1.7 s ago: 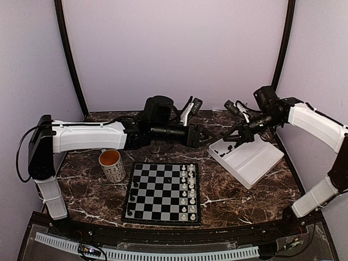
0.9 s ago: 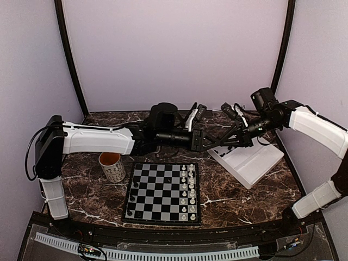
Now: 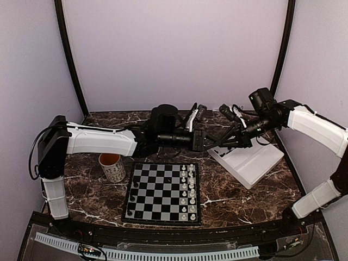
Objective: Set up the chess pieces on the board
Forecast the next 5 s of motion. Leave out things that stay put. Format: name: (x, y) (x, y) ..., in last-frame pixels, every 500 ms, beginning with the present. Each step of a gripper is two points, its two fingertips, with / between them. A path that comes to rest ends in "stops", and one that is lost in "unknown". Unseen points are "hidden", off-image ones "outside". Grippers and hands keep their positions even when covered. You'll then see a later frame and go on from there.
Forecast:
black chess rook: (217, 144) (212, 145) (195, 147) (149, 154) (140, 165) stops
robot's left gripper: (217, 143)/(220, 143) (218, 142)/(219, 142) (195, 143)/(196, 143) (144, 154)/(146, 155) (139, 162)/(141, 163) (140, 163)/(142, 164) (140, 163)/(142, 164) (139, 163)/(142, 165) (139, 163)/(143, 165) (139, 163)/(141, 165) (138, 163)/(140, 165)
robot's right gripper: (219, 145)/(219, 143) (219, 145)/(219, 143) (232, 142)/(233, 133) (235, 150)/(238, 142) stops

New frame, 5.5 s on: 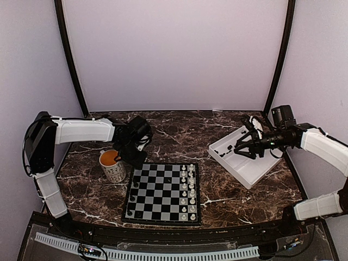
tall black chess piece: (240, 143) (240, 143) (240, 143) (240, 143) (241, 144) (243, 144) (246, 143) (246, 137) (243, 129) (225, 114) (212, 108)
robot's left gripper: (136, 163)/(141, 165) (142, 132)/(153, 138) (136, 112)/(151, 118) (150, 120)/(162, 128) (151, 122)/(162, 130) (151, 126)/(162, 133) (151, 125)/(163, 132) (155, 123)/(166, 130) (164, 125)/(174, 132) (195, 126)/(204, 132) (206, 117)/(215, 121)
robot's right gripper: (235, 151)/(238, 142) (236, 133)/(241, 126) (240, 126)/(243, 124) (240, 129)/(243, 125) (241, 145)/(244, 141) (242, 148)/(246, 143) (245, 145)/(247, 143) (243, 141)/(244, 140) (242, 131)/(243, 130) (224, 109)/(225, 108) (208, 105)/(208, 105)

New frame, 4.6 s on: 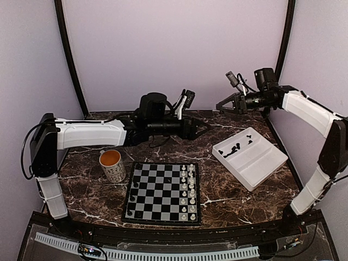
tall black chess piece: (220, 110) (211, 109) (208, 110) (208, 110) (206, 115) (204, 119) (203, 121) (194, 125) (172, 143) (145, 174) (134, 188)
robot's left gripper: (200, 124)/(210, 128) (207, 117)/(215, 120) (211, 114)/(214, 116) (212, 115)/(214, 117) (206, 123)/(208, 125) (205, 125)/(207, 127) (205, 126)/(207, 129) (193, 124)/(200, 132) (114, 106)/(128, 113) (93, 113)/(109, 119) (93, 113)/(108, 118)
robot's right gripper: (218, 107)/(218, 107) (207, 106)/(206, 105) (203, 108)/(203, 107) (205, 107)/(204, 103) (206, 113)/(207, 107) (203, 122)/(203, 117) (202, 118)/(202, 116) (199, 118)/(199, 117) (164, 140)/(164, 139) (134, 180)/(134, 178) (131, 187)/(131, 185)

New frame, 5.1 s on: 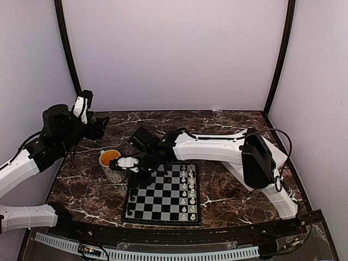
robot's left gripper: (93, 113)/(108, 117) (93, 113)/(108, 117) (94, 113)/(109, 118) (95, 114)/(110, 118) (95, 114)/(110, 119) (98, 116)/(112, 121) (122, 118)/(131, 123) (149, 125)/(156, 131) (152, 126)/(159, 132) stops
robot's right gripper: (129, 185)/(130, 183) (130, 188)/(130, 186) (130, 188)/(130, 186) (130, 190)/(130, 187) (130, 191)/(131, 185) (135, 166)/(135, 159) (223, 127)/(225, 124) (246, 134)/(248, 131) (248, 134)/(251, 131) (251, 138)/(254, 135) (248, 138)/(252, 135)

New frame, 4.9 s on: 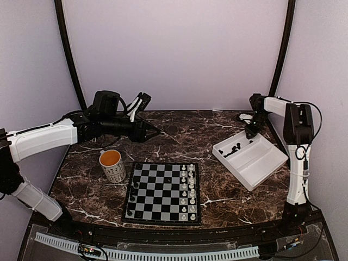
black chess pawn: (249, 137) (249, 138) (249, 139) (244, 136) (227, 136) (206, 141) (201, 138) (198, 140) (169, 145) (148, 165) (146, 165)
robot's left gripper: (153, 127)/(160, 132) (153, 127)/(160, 132) (153, 127)/(160, 132) (155, 127)/(162, 132) (182, 128)/(188, 130) (196, 134)/(200, 132) (199, 135)/(201, 134) (198, 136)/(199, 136) (163, 141)/(164, 142) (149, 162)/(150, 162) (147, 163)/(148, 164)
robot's right gripper: (248, 138)/(252, 135) (249, 139)/(251, 137) (249, 139)/(250, 138) (249, 132)/(251, 131) (222, 137)/(222, 135) (205, 139)/(206, 136) (201, 139)/(201, 136) (202, 142)/(202, 135) (230, 153)/(233, 144) (233, 155)/(237, 146) (233, 156)/(237, 147)

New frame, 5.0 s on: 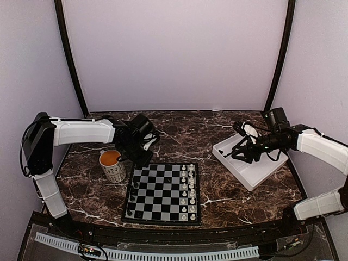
robot's left gripper: (147, 163)/(148, 164) (146, 166)/(148, 167) (145, 165)/(147, 167) (144, 165)/(148, 167) (152, 135)/(159, 140) (158, 133)/(165, 139) (159, 133)/(166, 140) (159, 133)/(166, 140) (158, 133)/(165, 139) stops
robot's right gripper: (233, 156)/(237, 147) (232, 157)/(237, 148) (232, 158)/(236, 149) (231, 159)/(235, 150) (239, 138)/(244, 133) (243, 133)/(247, 128) (241, 143)/(240, 136) (242, 146)/(240, 139) (240, 147)/(237, 140) (237, 148)/(235, 143) (239, 148)/(238, 145)

